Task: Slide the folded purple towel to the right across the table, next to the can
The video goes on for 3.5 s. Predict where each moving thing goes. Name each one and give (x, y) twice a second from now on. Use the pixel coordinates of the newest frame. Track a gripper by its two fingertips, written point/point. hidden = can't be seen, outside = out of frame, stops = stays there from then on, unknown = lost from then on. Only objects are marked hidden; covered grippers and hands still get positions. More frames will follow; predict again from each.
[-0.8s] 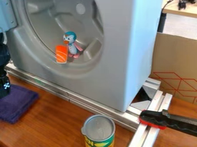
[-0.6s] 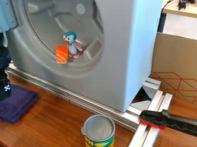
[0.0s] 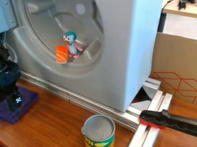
folded purple towel: (13, 103) (14, 104) (19, 107) (25, 110) (34, 116) (47, 125) (48, 130) (48, 130)
black robot gripper: (14, 110)/(1, 101) (17, 108)/(4, 99) (24, 111)/(11, 103) (31, 114)/(18, 106) (41, 120)/(28, 111) (51, 127)/(38, 118) (42, 126)/(29, 115) (30, 126)/(18, 112)

